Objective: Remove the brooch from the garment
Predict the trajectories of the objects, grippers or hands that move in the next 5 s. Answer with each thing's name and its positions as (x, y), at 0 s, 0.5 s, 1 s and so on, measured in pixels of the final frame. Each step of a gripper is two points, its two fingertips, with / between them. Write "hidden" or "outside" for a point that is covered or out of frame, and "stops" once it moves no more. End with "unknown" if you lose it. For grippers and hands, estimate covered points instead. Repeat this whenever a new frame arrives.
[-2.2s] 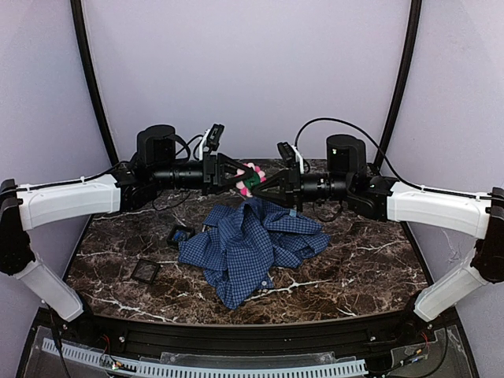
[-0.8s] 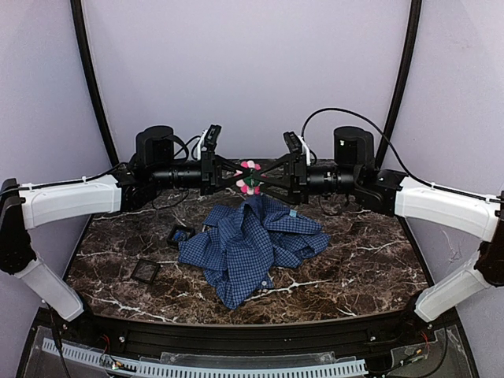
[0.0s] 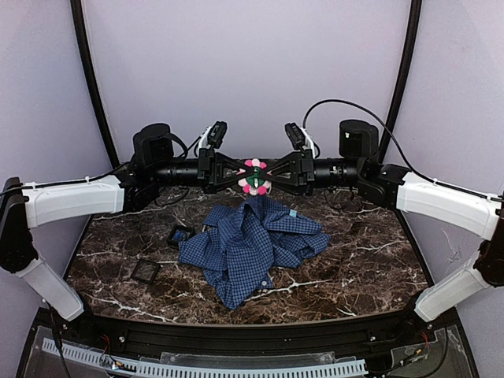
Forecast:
pink flower brooch: (255, 176) (256, 176) (256, 174) (258, 168) (258, 163) (258, 164) (257, 168) stops
left gripper: (253, 171)/(250, 169) (253, 171)/(251, 169) (254, 172)/(252, 169) (247, 181)/(245, 178) (255, 200)/(253, 198) (259, 193)/(256, 191) (262, 182)/(258, 180) (259, 179)/(256, 176) stops
right gripper: (262, 176)/(265, 174) (259, 174)/(263, 174) (258, 172)/(263, 173) (260, 167)/(264, 167) (261, 162)/(265, 162) (261, 163)/(265, 163) (260, 167)/(264, 167) (260, 169)/(264, 169) stops

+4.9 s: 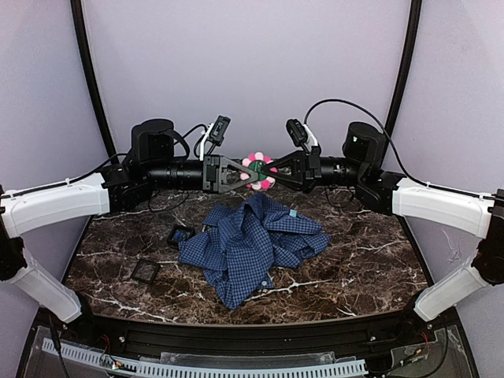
pink flower brooch: (258, 171) (257, 175) (257, 178) (255, 182) stops
left gripper: (259, 176)/(255, 174) (265, 180)/(261, 177) (267, 182)/(261, 179) (265, 179)/(260, 177) (261, 185)/(256, 182) (259, 188)/(255, 185) (259, 188)/(255, 185) (256, 186)/(253, 184) stops
right gripper: (261, 169)/(265, 170) (264, 172)/(267, 172) (264, 176)/(267, 176) (262, 180)/(266, 179) (260, 181)/(264, 181) stops

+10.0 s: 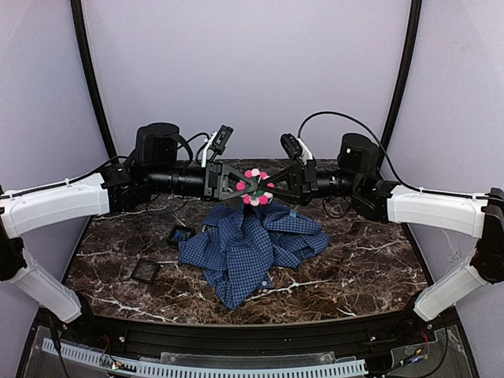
pink flower brooch: (255, 187) (256, 188) (257, 187) (260, 180) (265, 171) (268, 165) (266, 170) (264, 175) (263, 178) stops
left gripper: (257, 186)/(254, 184) (253, 182)/(248, 180) (252, 181)/(247, 179) (254, 188)/(249, 186) (254, 198)/(251, 195) (258, 199)/(255, 196) (264, 188)/(261, 185) stops
right gripper: (260, 186)/(265, 185) (260, 186)/(265, 186) (261, 185)/(265, 185) (264, 179)/(268, 179) (269, 170)/(273, 170) (272, 164)/(276, 164) (270, 168)/(274, 168) (268, 173)/(272, 173) (268, 176)/(271, 175) stops

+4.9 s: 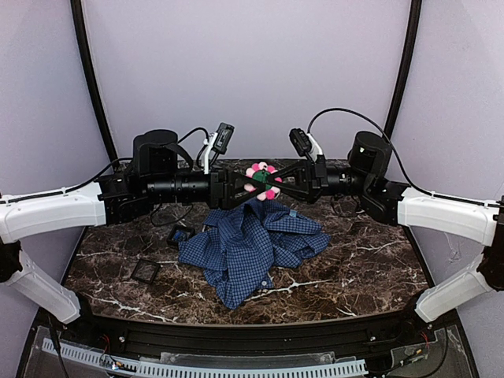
pink flower brooch: (262, 181) (262, 182) (262, 182) (262, 182) (262, 184) (261, 183) (259, 180) (257, 178) (255, 175) stops
left gripper: (265, 187)/(262, 185) (265, 185)/(262, 183) (265, 185)/(262, 183) (264, 186)/(261, 183) (263, 187)/(260, 184) (262, 185)/(259, 183) (261, 182)/(258, 181) (260, 180)/(257, 179) (259, 178)/(255, 176) stops
right gripper: (266, 179)/(271, 179) (266, 179)/(271, 179) (266, 180)/(271, 180) (266, 180)/(271, 180) (266, 182)/(271, 181) (265, 181)/(270, 181) (263, 178)/(268, 178) (263, 174)/(268, 176) (263, 169)/(268, 172) (261, 168)/(265, 171) (259, 167)/(263, 170)

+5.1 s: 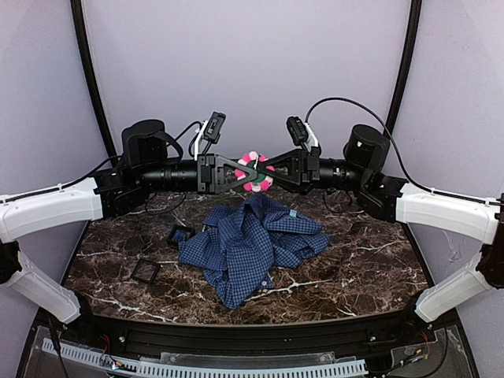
pink flower brooch: (254, 172) (254, 170) (254, 170) (254, 171) (254, 173) (254, 174) (254, 173) (255, 173) (254, 176) (254, 180) (253, 182)
left gripper: (257, 175)/(254, 173) (257, 174)/(254, 172) (256, 173)/(253, 172) (256, 173)/(253, 172) (255, 174)/(252, 173) (255, 175)/(252, 174) (255, 175)/(252, 173) (257, 175)/(254, 173) (256, 178)/(253, 176) (254, 182)/(251, 180) (254, 186)/(251, 183)
right gripper: (258, 167)/(263, 169) (257, 166)/(262, 169) (257, 167)/(262, 169) (257, 167)/(261, 169) (257, 169)/(261, 170) (257, 170)/(261, 172) (257, 169)/(262, 171) (258, 170)/(263, 171) (257, 173)/(262, 174) (257, 176)/(261, 177) (257, 179)/(261, 180)

